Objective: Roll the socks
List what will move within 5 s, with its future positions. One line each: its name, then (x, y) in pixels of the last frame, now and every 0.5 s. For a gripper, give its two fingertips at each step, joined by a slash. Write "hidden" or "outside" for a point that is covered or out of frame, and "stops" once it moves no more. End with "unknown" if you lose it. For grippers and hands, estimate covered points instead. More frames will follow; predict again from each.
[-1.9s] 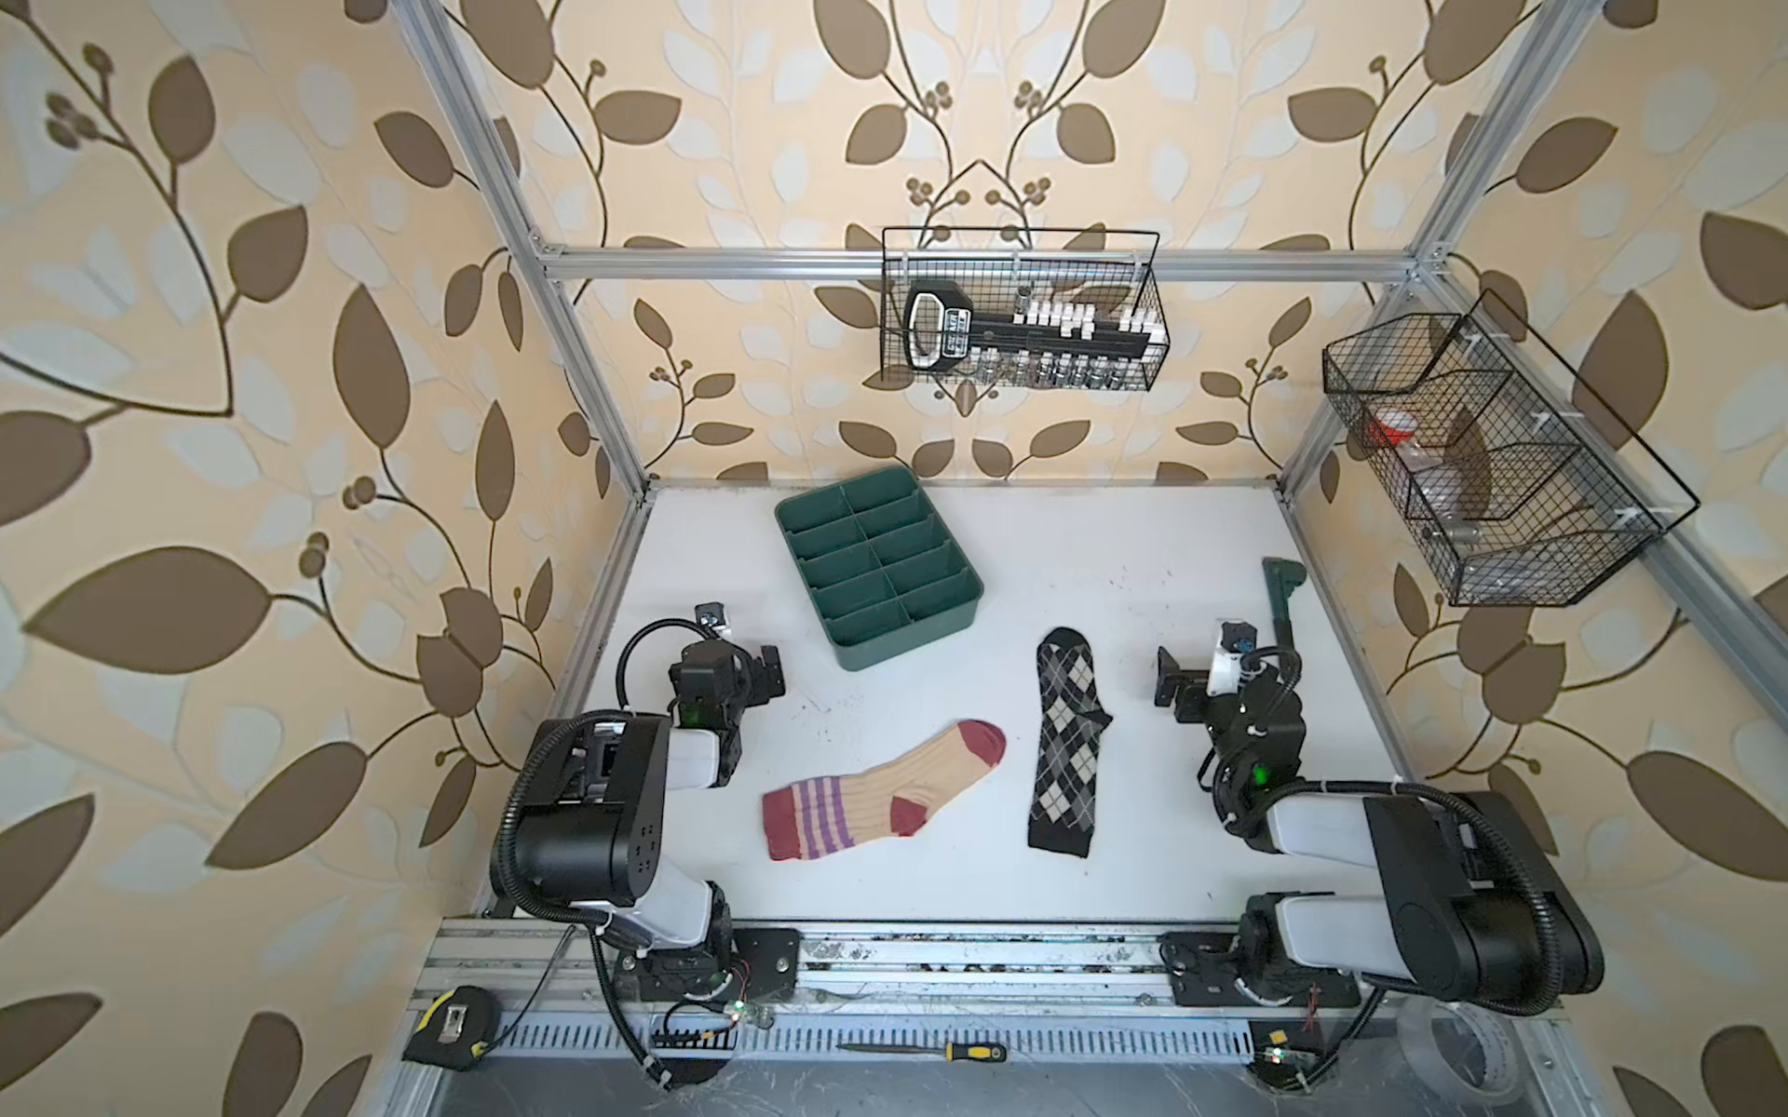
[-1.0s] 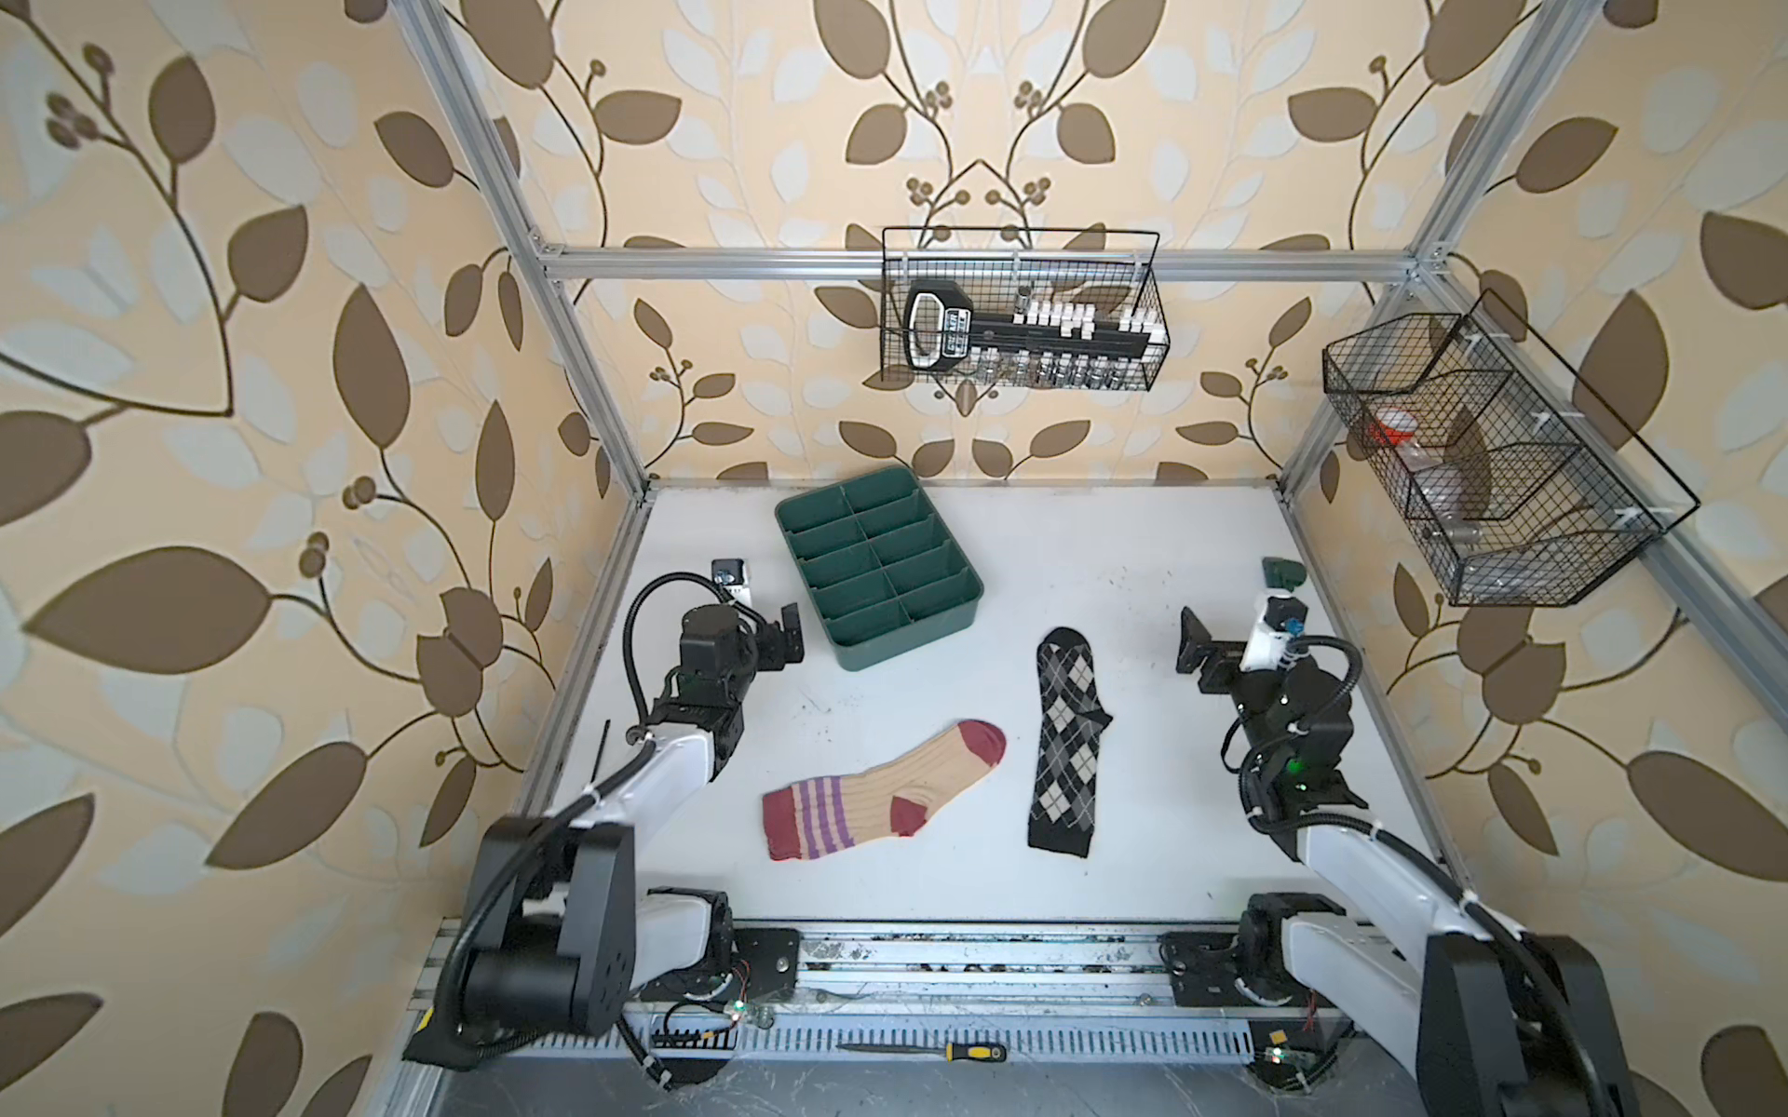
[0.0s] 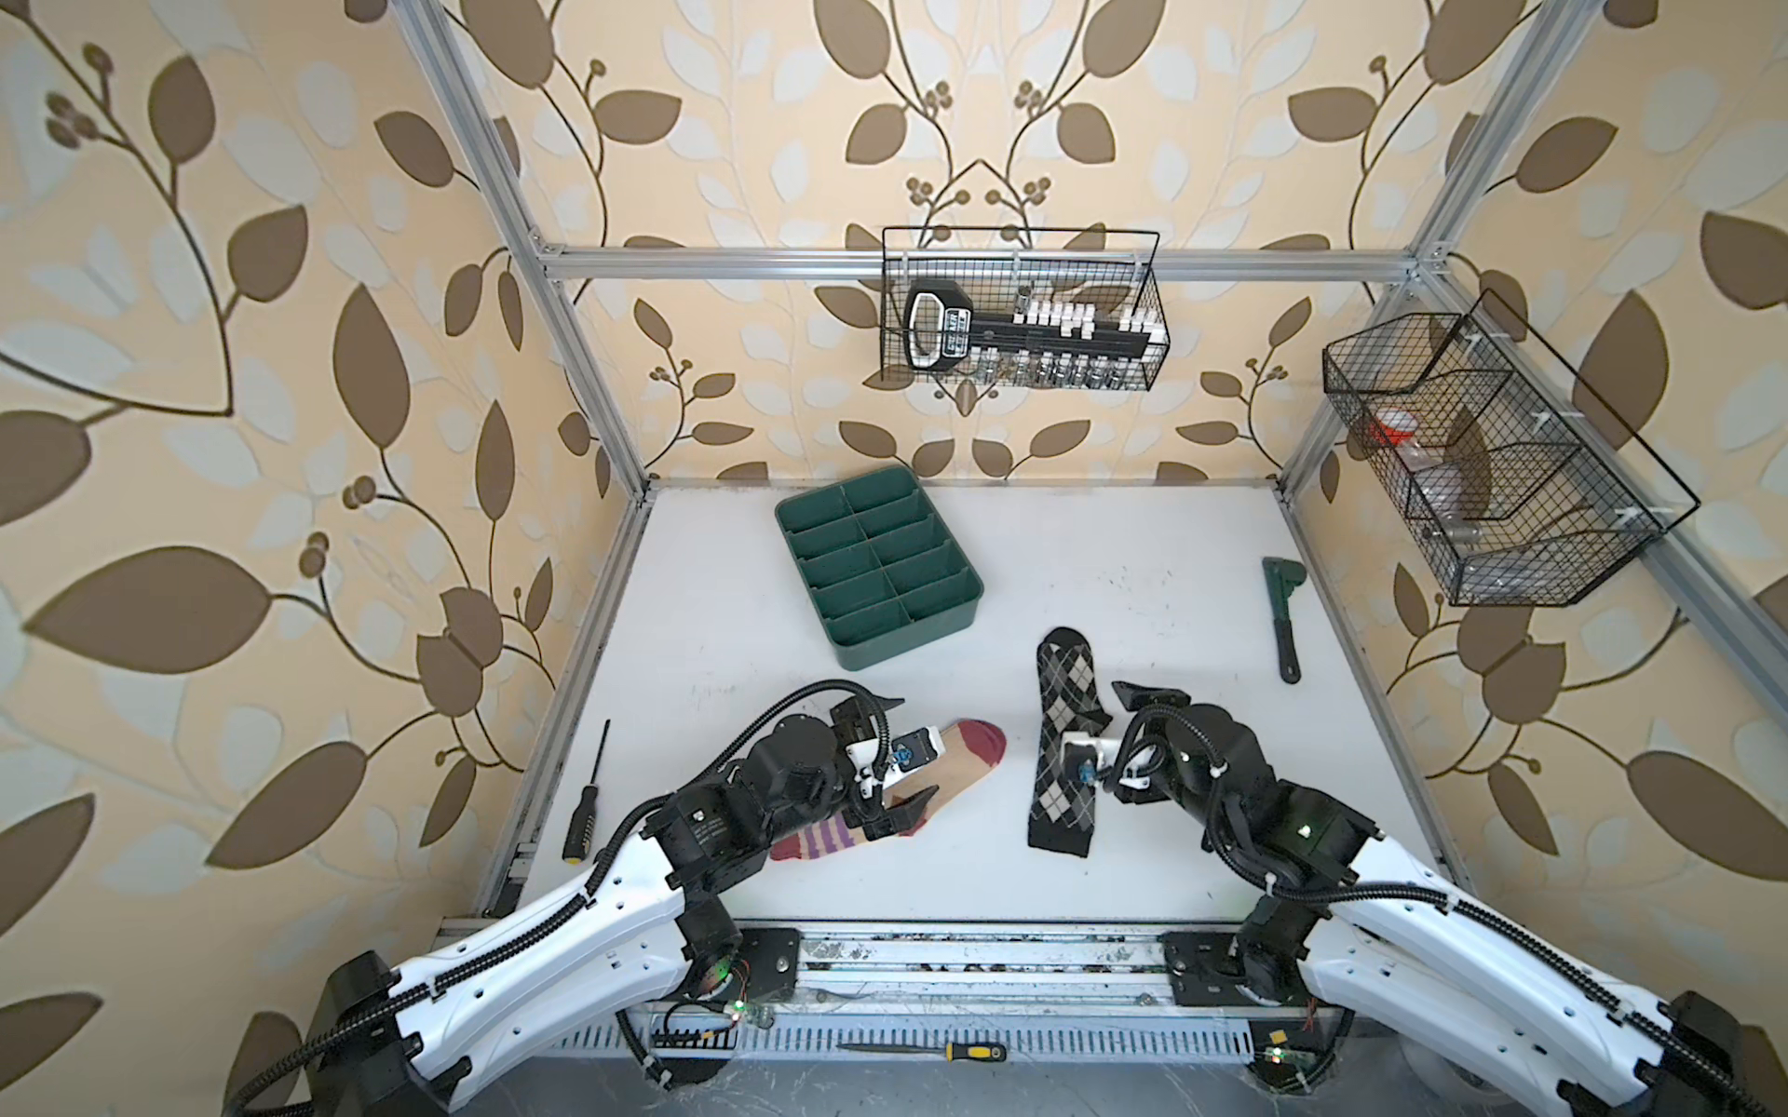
robot's left gripper: (900, 703)/(931, 783) (907, 708)/(932, 790) (907, 705)/(934, 786) (926, 711)/(946, 796) (979, 766)/(987, 850) (1020, 829)/(1017, 901) (1051, 833)/(1047, 891) (1055, 839)/(1055, 887) (1045, 826)/(1049, 859) (1049, 843)/(1050, 847) (1054, 861)/(1055, 865)
robot's right gripper: (1107, 746)/(1116, 687) (1093, 859)/(1071, 807) (1087, 849)/(1077, 824) (1086, 848)/(1085, 846) (1096, 841)/(1095, 839) (1102, 845)/(1101, 843) (1100, 858)/(1099, 855) (1088, 850)/(1088, 848) (1092, 849)/(1092, 847) (1095, 853)/(1095, 851) (1113, 867)/(1106, 784)

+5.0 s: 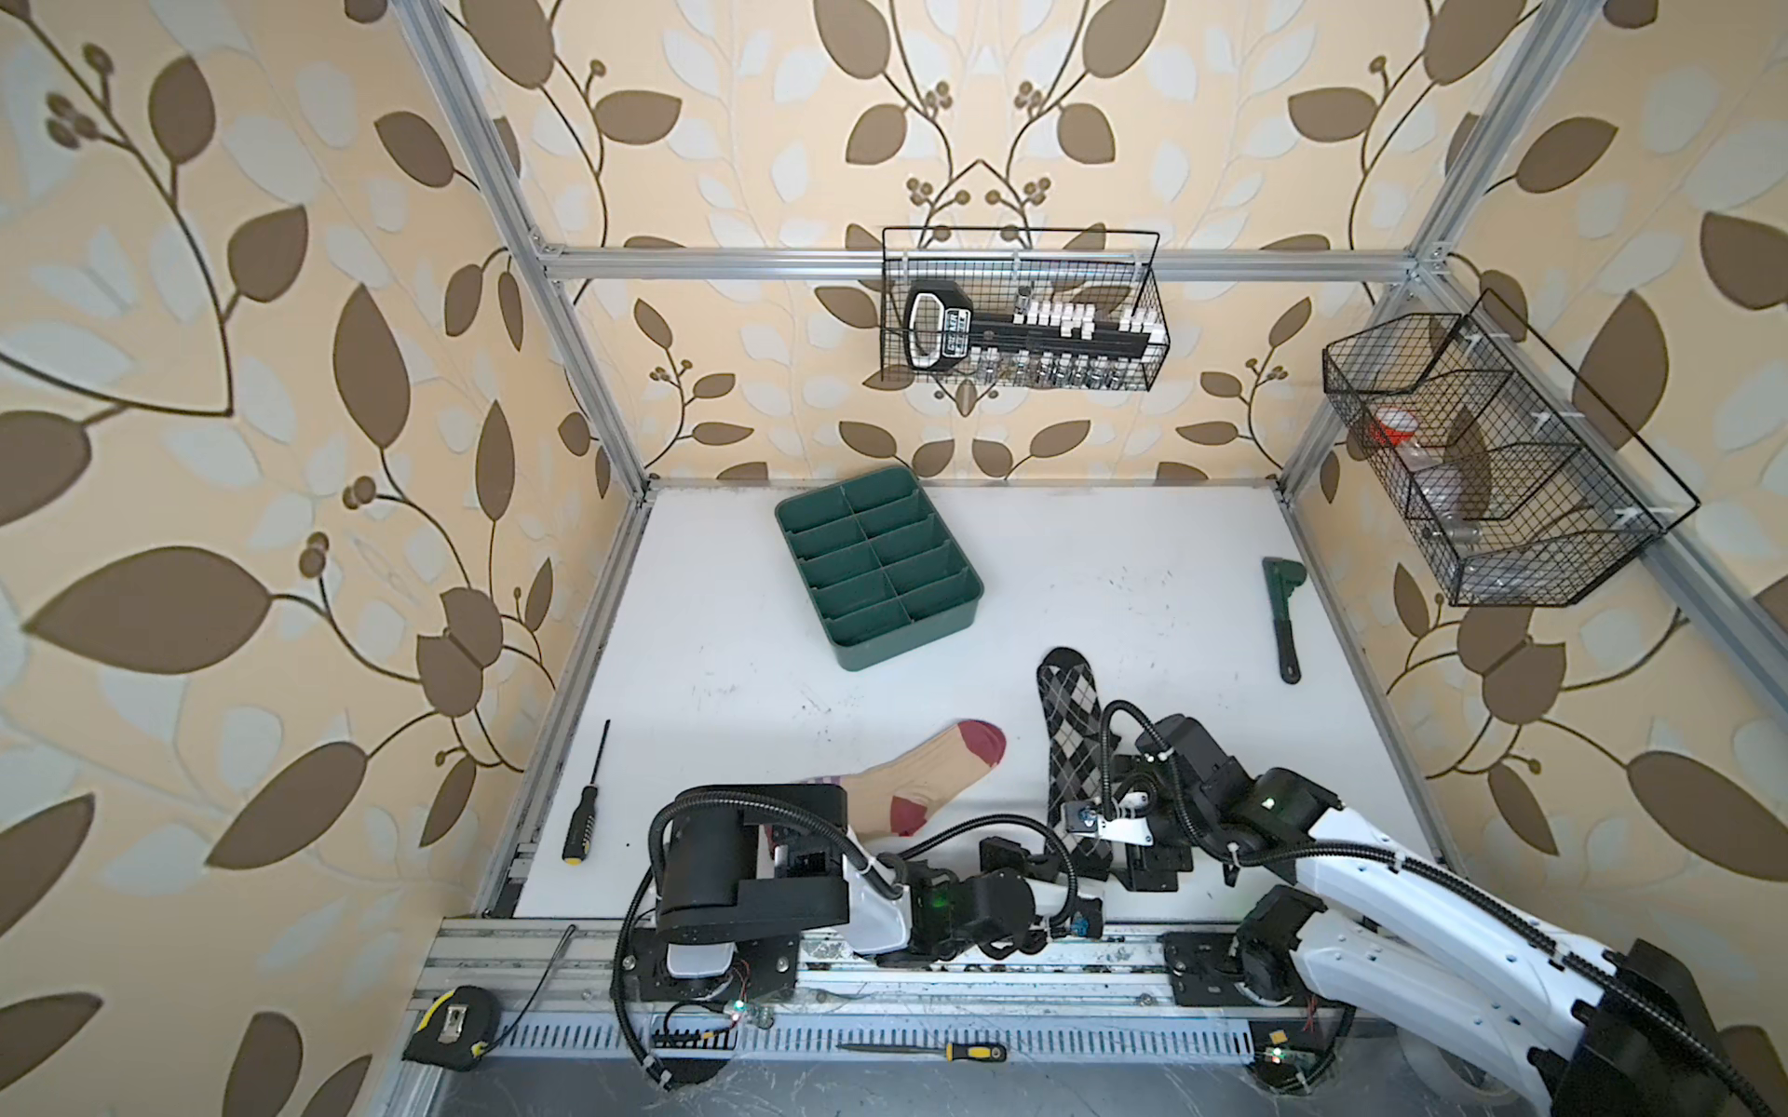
black and grey argyle sock: (1081, 757) (1079, 738) (1077, 724) (1072, 720) (1068, 716) (1065, 709) stops
robot's left gripper: (1054, 861)/(1055, 865) (1052, 826)/(1052, 830) (1049, 797)/(1052, 800) (1051, 808)/(1053, 810) (1045, 795)/(1047, 797) (1036, 793)/(1038, 795) stops
robot's right gripper: (1113, 867)/(1106, 784) (1151, 775)/(1165, 694) (1166, 764)/(1187, 684) (1142, 707)/(1172, 638) (1142, 735)/(1150, 663) (1113, 683)/(1149, 629) (1097, 843)/(1080, 803) (1091, 830)/(1075, 792) (1072, 814)/(1061, 771) (1059, 800)/(1053, 756) (1058, 795)/(1056, 757)

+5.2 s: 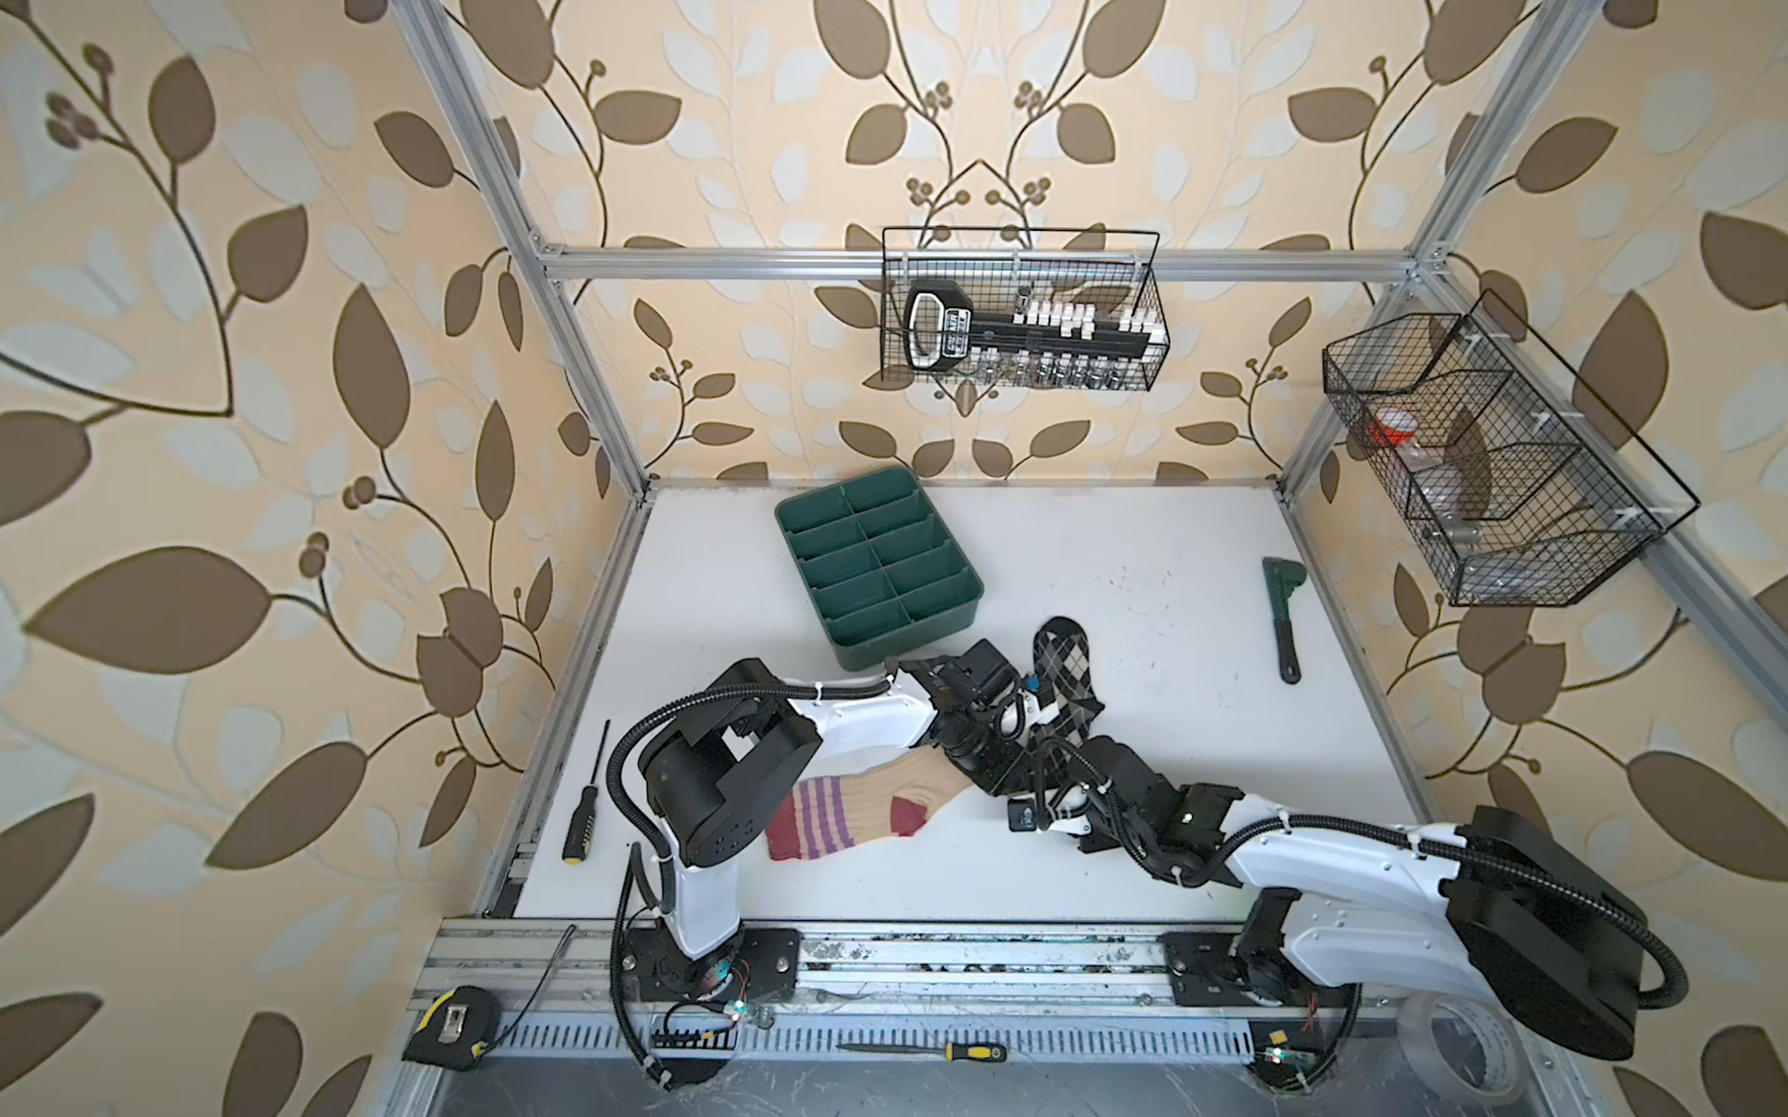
robot's left gripper: (1025, 789)/(1027, 791) (1022, 787)/(1025, 789) (1021, 785)/(1023, 787) (984, 740)/(1015, 768) (918, 703)/(939, 765) (994, 767)/(990, 825) (1036, 774)/(1030, 820) (1045, 784)/(1040, 827) (1062, 798)/(1057, 833) (1068, 807)/(1067, 816) (1070, 809)/(1070, 812)
robot's right gripper: (1063, 800)/(1061, 774) (1068, 811)/(1066, 793) (1057, 807)/(1057, 805) (1060, 812)/(1060, 810) (1061, 808)/(1061, 806) (1073, 795)/(1073, 793) (1084, 767)/(1085, 766) (1091, 788)/(1092, 787) stops

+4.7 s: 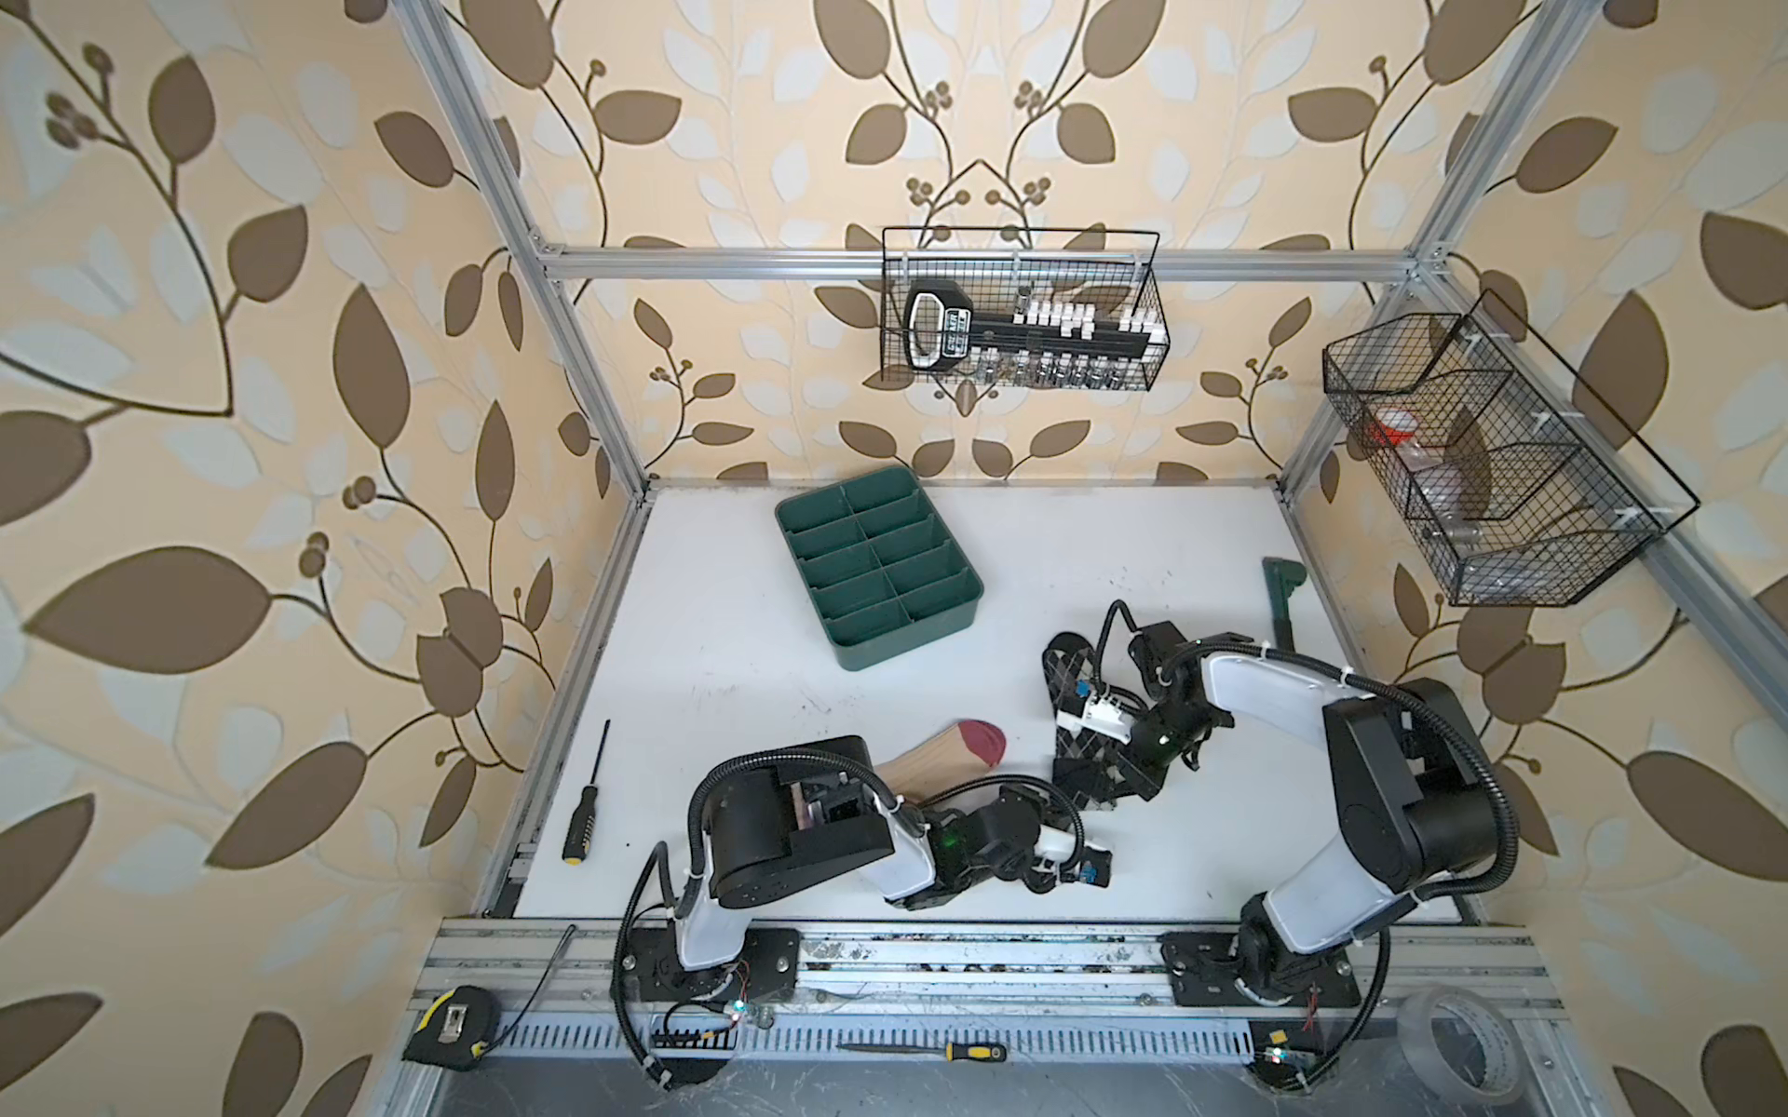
robot's left gripper: (1069, 810)/(1069, 813) (1072, 810)/(1072, 812) (1067, 816)/(1067, 819) (1057, 810)/(1057, 813) (1062, 806)/(1062, 809) (1062, 799)/(1063, 802) (1062, 799)/(1063, 801) (1019, 719)/(1034, 757) (958, 654)/(977, 708) (995, 773)/(988, 828) (1032, 796)/(1024, 844)
robot's right gripper: (1096, 796)/(1097, 795) (1095, 802)/(1106, 781) (1123, 729)/(1165, 678) (1163, 719)/(1215, 653) (1157, 836)/(1146, 761) (1107, 823)/(1091, 762) (1086, 791)/(1083, 775) (1092, 807)/(1091, 804) (1090, 832)/(1090, 829) (1087, 821)/(1087, 820) (1087, 817)/(1087, 815)

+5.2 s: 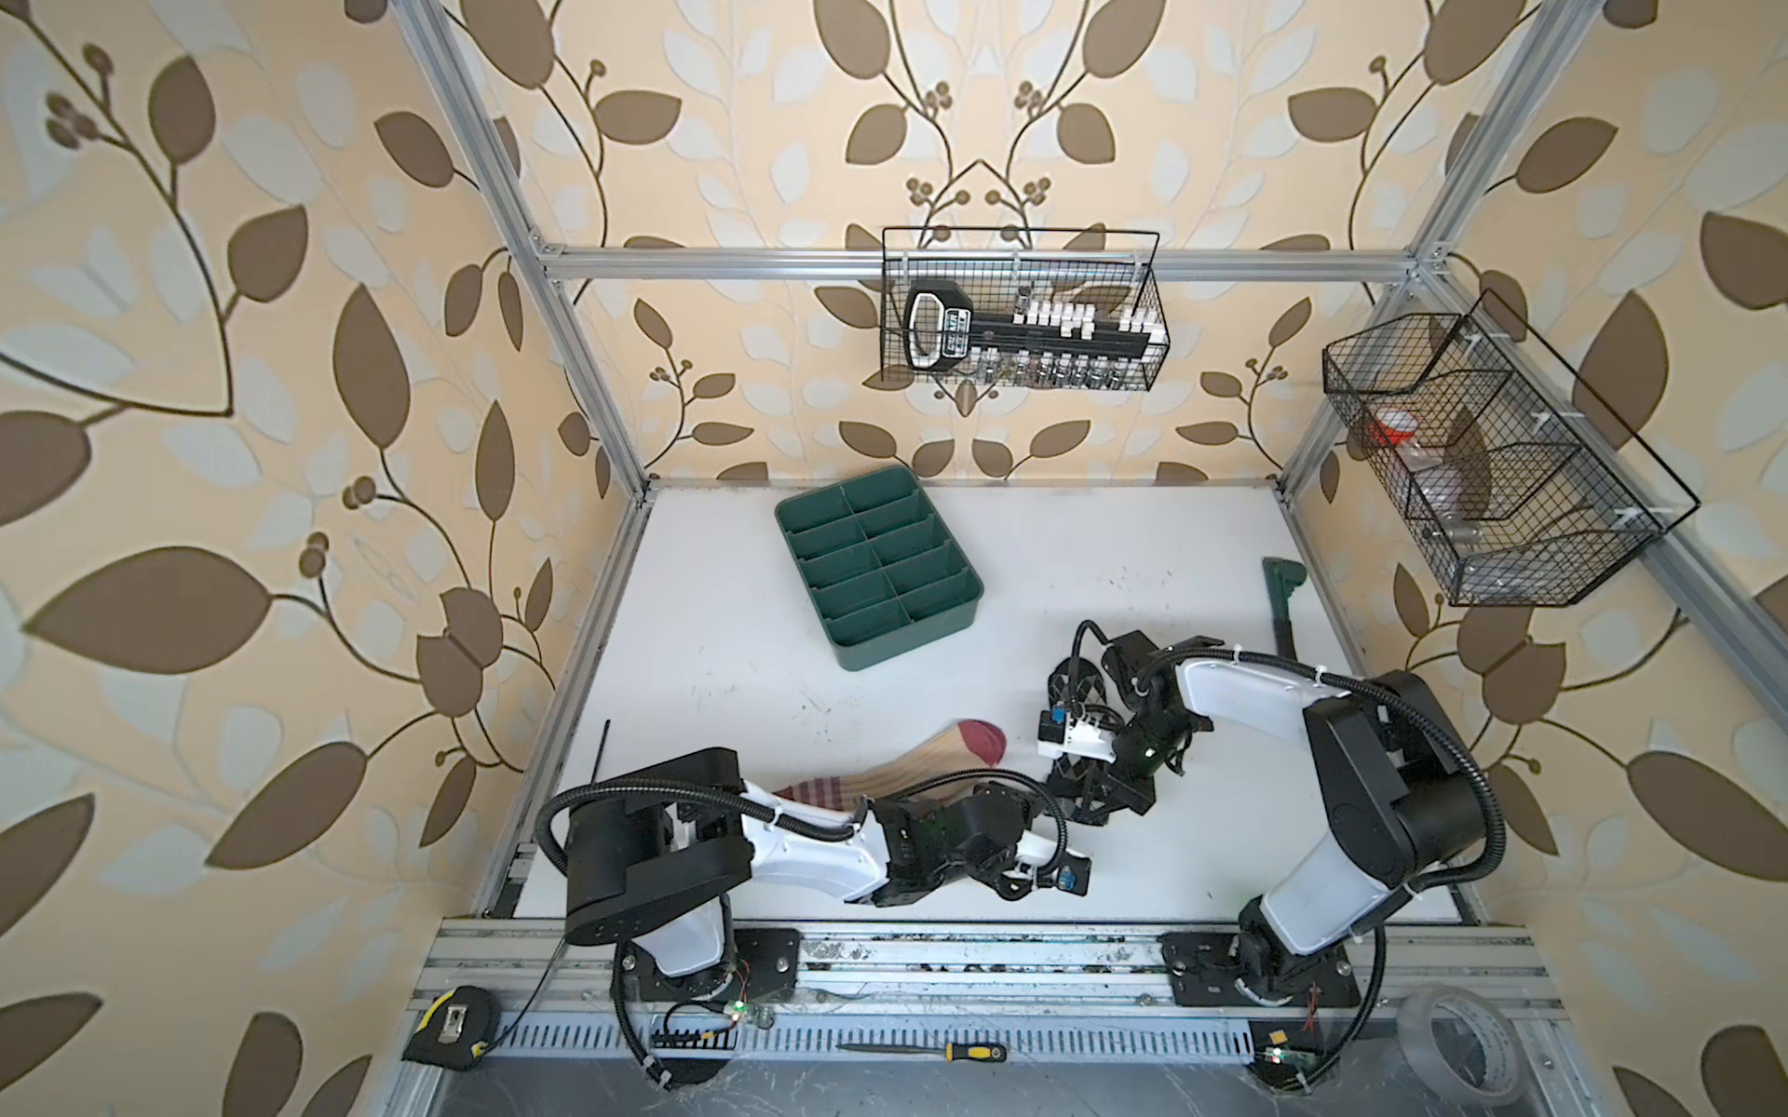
black and grey argyle sock: (1081, 748) (1081, 748) (1081, 746) (1081, 745) (1077, 729) (1072, 719) (1071, 717) (1070, 715) (1064, 715) (1056, 720) (1046, 756)
robot's left gripper: (1044, 799)/(1037, 843) (1050, 794)/(1046, 828) (1055, 797)/(1054, 821) (1060, 807)/(1060, 812) (1071, 793)/(1072, 798) (1073, 776)/(1075, 778) (1076, 780)/(1079, 782) (1078, 784)/(1080, 786) (1078, 784)/(1080, 786) (1040, 734)/(1057, 747) (928, 615)/(957, 653)
robot's right gripper: (1085, 815)/(1085, 813) (1083, 813)/(1083, 811) (1080, 814)/(1080, 812) (1083, 811)/(1085, 793) (1153, 733)/(1175, 695) (1166, 802)/(1175, 759) (1132, 813)/(1120, 771) (1108, 795)/(1098, 754) (1094, 785)/(1090, 765) (1086, 798)/(1084, 792) (1068, 832)/(1066, 826)

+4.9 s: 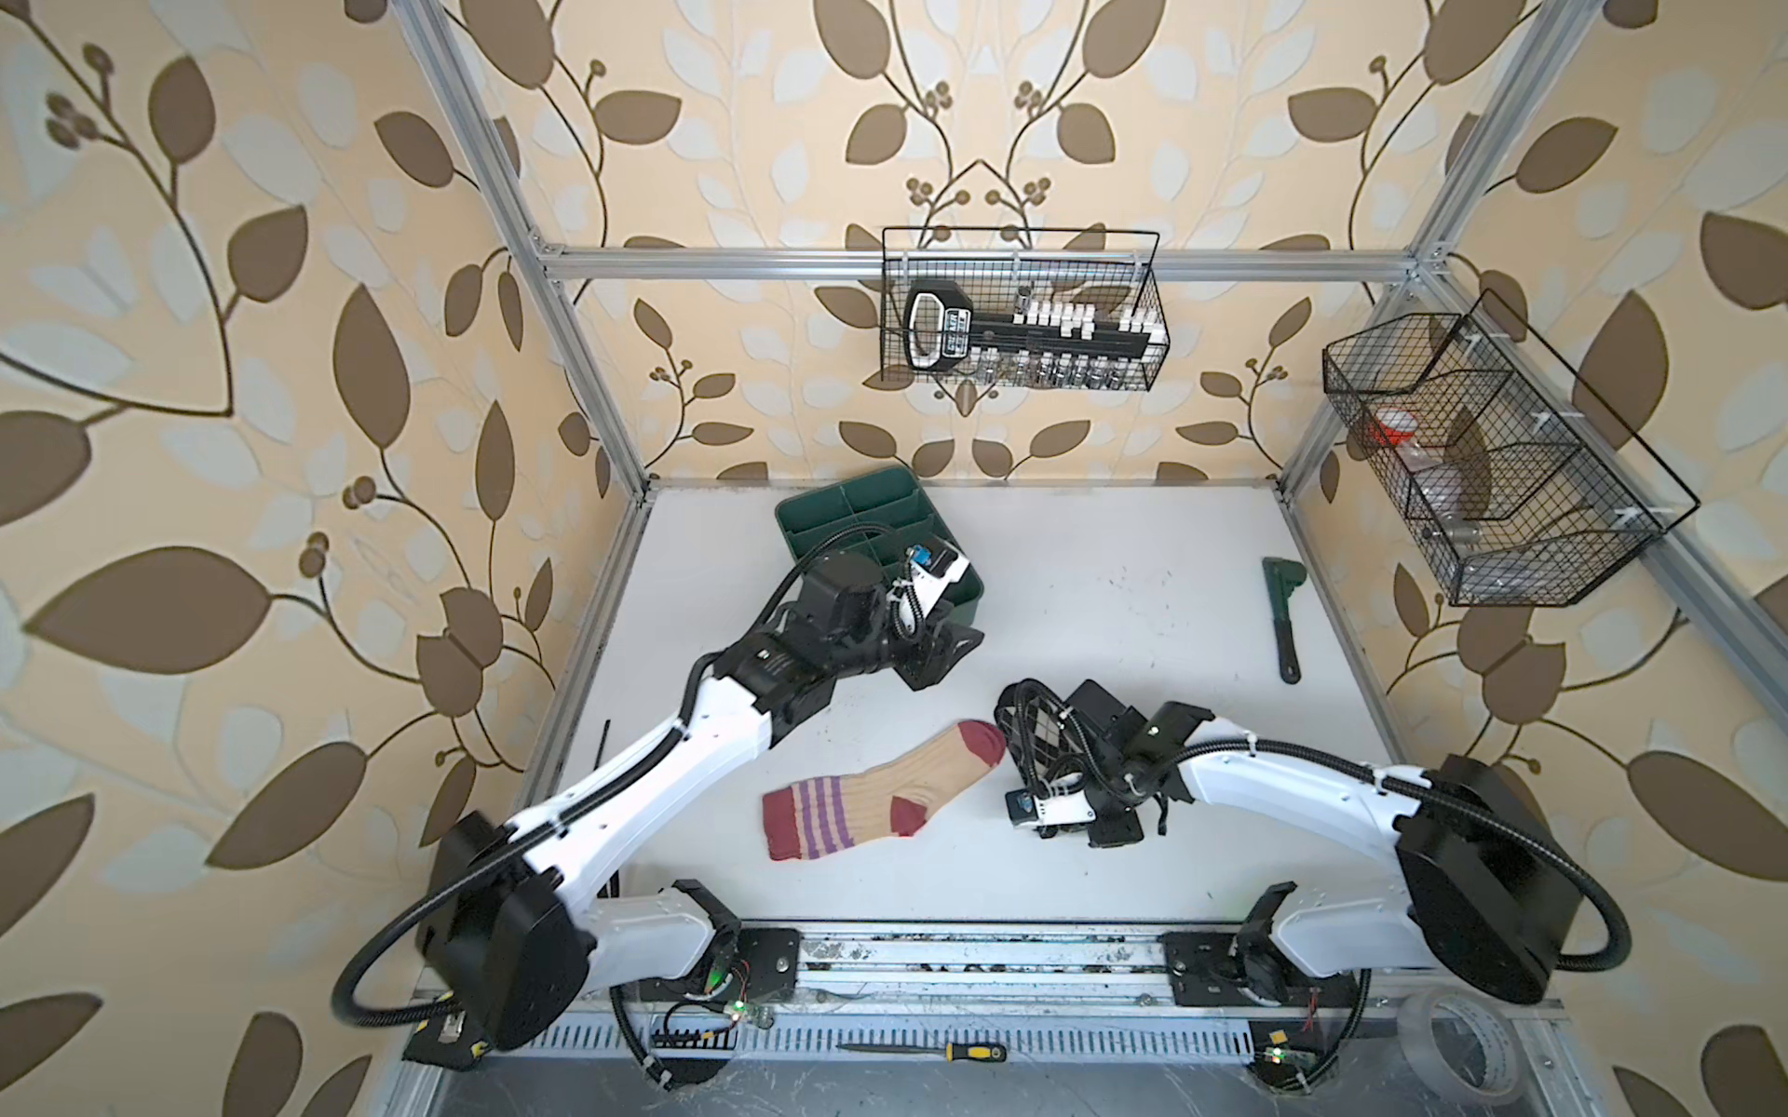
black and grey argyle sock: (1045, 748) (1048, 776) (1048, 779) (1048, 779) (1048, 779) (1053, 779) (1056, 778) (1047, 778) (1043, 788) stops
robot's left gripper: (951, 610)/(979, 637) (953, 737)/(957, 806) (1009, 811)/(994, 858) (1029, 786)/(1026, 828) (1037, 813)/(1034, 850) (1040, 818)/(1039, 831) (1043, 818)/(1042, 830) (1047, 821)/(1047, 832) (1033, 813)/(1034, 823) stops
robot's right gripper: (1072, 828)/(1070, 821) (1059, 829)/(1058, 824) (1054, 834)/(1053, 830) (1053, 833)/(1053, 829) (1053, 833)/(1053, 829) (1055, 833)/(1054, 829) (1059, 834)/(1057, 800) (1119, 734)/(1151, 664) (1175, 653)/(1257, 612) (1164, 780)/(1206, 712) (1108, 853)/(1100, 788)

